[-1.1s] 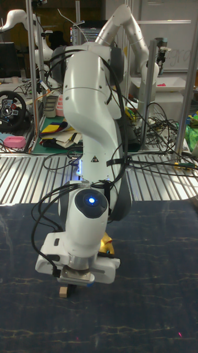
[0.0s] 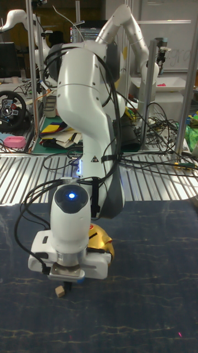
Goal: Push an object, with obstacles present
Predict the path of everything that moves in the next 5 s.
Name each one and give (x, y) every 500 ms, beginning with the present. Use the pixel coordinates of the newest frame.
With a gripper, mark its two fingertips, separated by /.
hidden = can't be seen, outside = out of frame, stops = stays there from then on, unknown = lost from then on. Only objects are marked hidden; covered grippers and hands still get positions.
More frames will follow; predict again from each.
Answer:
robot gripper: (67, 290)/(69, 290) (68, 297)/(71, 297) (65, 302)/(68, 302) (60, 304)/(63, 304) (59, 300)/(62, 300) (57, 296)/(61, 296) (57, 295)/(60, 295) (57, 295)/(61, 295) (58, 292)/(61, 293) (60, 290)/(63, 290) (63, 288)/(66, 288)

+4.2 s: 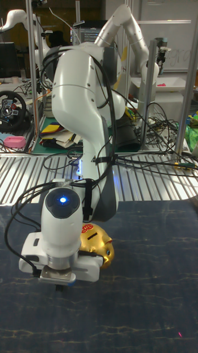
small wooden cube: hidden hidden hidden (61, 280) (58, 277) (50, 274) (39, 271) (34, 269) (33, 269) stops
robot gripper: (58, 291)/(61, 291) (61, 289)/(64, 289) (65, 287)/(68, 287) (67, 285)/(70, 285) (62, 281)/(65, 281) (54, 276)/(57, 277) (44, 271)/(47, 271) (40, 265)/(43, 266) (40, 261)/(43, 261) (40, 256)/(43, 256) (44, 249)/(47, 249)

